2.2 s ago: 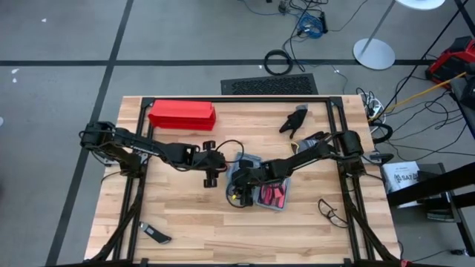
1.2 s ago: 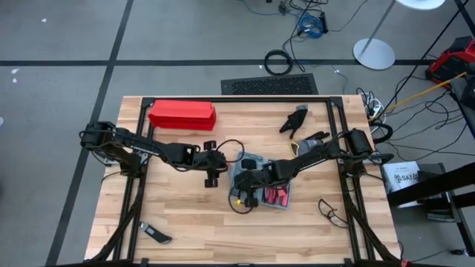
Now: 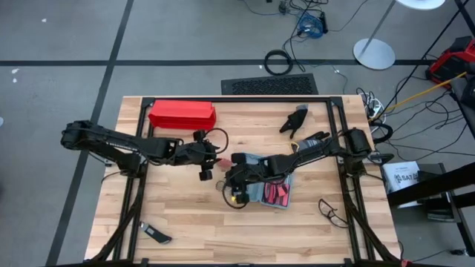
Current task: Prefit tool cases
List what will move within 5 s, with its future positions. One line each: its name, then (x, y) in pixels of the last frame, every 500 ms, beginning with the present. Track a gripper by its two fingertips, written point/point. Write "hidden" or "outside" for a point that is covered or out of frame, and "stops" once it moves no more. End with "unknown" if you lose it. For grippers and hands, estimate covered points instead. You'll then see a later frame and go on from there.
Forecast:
pink-handled pliers: (272, 189) (272, 189) (271, 189) hidden hidden (240, 179) (213, 179) (207, 187) stops
robot's left gripper: (220, 150)/(221, 160) (234, 157)/(235, 168) (240, 159)/(241, 169) (239, 159)/(241, 169) (239, 158)/(241, 168) (224, 146)/(227, 158) (212, 146)/(215, 159) (210, 145)/(213, 157) (209, 145)/(212, 157) (235, 158)/(236, 169) (248, 163)/(248, 172)
robot's right gripper: (227, 184)/(227, 177) (271, 180)/(273, 174) (272, 181)/(275, 174) (270, 185)/(274, 178) (266, 181)/(267, 178) (237, 178)/(238, 174) (207, 182)/(207, 178) (200, 183)/(200, 174) (229, 180)/(228, 172) (275, 181)/(279, 174) (281, 186)/(285, 178)

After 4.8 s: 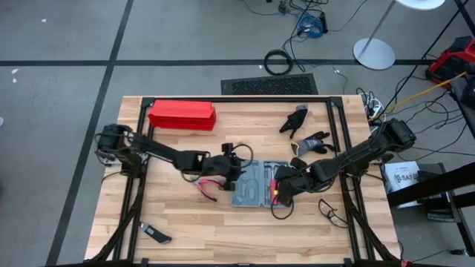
robot's right gripper: (278, 187)/(281, 179) (281, 186)/(284, 178) (276, 189)/(278, 182) (277, 181)/(277, 181) (282, 186)/(281, 182) (284, 188)/(285, 177) (283, 184)/(283, 182) (283, 182)/(283, 181) (288, 180)/(290, 175) (282, 181)/(283, 172) (279, 177)/(281, 168)

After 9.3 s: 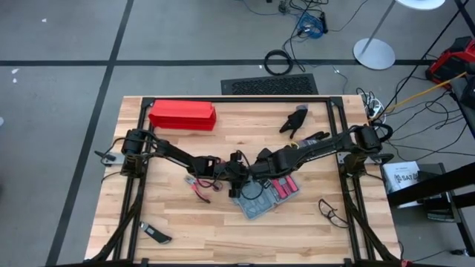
robot's left gripper: (250, 173)/(250, 182) (251, 173)/(250, 182) (251, 173)/(250, 183) (251, 173)/(250, 182) (251, 173)/(250, 183) (250, 173)/(250, 183) (250, 174)/(249, 183) (239, 166)/(239, 178) (219, 152)/(223, 163) (224, 152)/(227, 163) (245, 157)/(248, 167)
robot's right gripper: (273, 167)/(273, 167) (270, 169)/(271, 167) (268, 173)/(274, 165) (271, 172)/(276, 164) (274, 163)/(276, 159) (277, 157)/(277, 157) (270, 157)/(270, 157) (259, 170)/(259, 170) (228, 191)/(228, 191) (224, 197)/(224, 191) (290, 147)/(293, 144)

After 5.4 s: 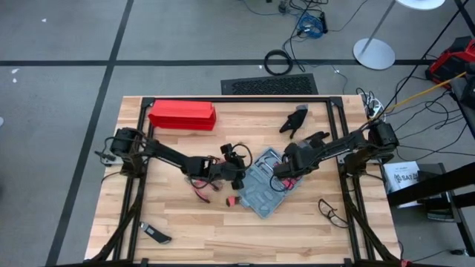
grey plastic tool case: (268, 182) (260, 186) (252, 190) (246, 192) (243, 192) stops
small dark tape roll: (217, 185) (214, 187) (211, 188) (208, 188) (206, 187) stops
hex key set in pink holder: (233, 200) (220, 204) (207, 208) (200, 210) stops
pink-handled screwdriver: (278, 175) (271, 181) (264, 188) (258, 192) stops
robot's right gripper: (304, 156)/(305, 155) (282, 178)/(282, 178) (267, 185)/(267, 184) (260, 194)/(262, 188) (257, 196)/(259, 189) (253, 185)/(256, 178) (259, 181)/(261, 173) (262, 174)/(264, 166) (261, 180)/(263, 172) (262, 177)/(263, 173) (263, 172)/(263, 172)

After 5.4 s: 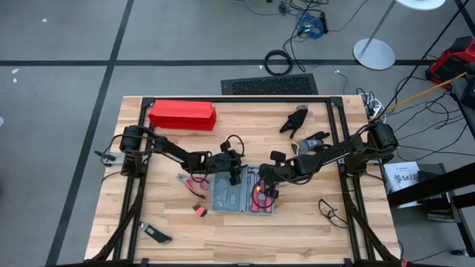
pink-handled screwdriver: (255, 193) (255, 193) (257, 192) (257, 192) (256, 193) (256, 193) (258, 192) (260, 191) (262, 189) (266, 178) (273, 162)
robot's right gripper: (263, 176)/(263, 176) (263, 174)/(264, 170) (263, 172)/(264, 167) (260, 168)/(260, 168) (256, 167)/(256, 167) (262, 173)/(263, 168) (262, 171)/(262, 168) (261, 169)/(261, 169) (259, 165)/(259, 165) (262, 155)/(262, 155) (261, 161)/(261, 161)

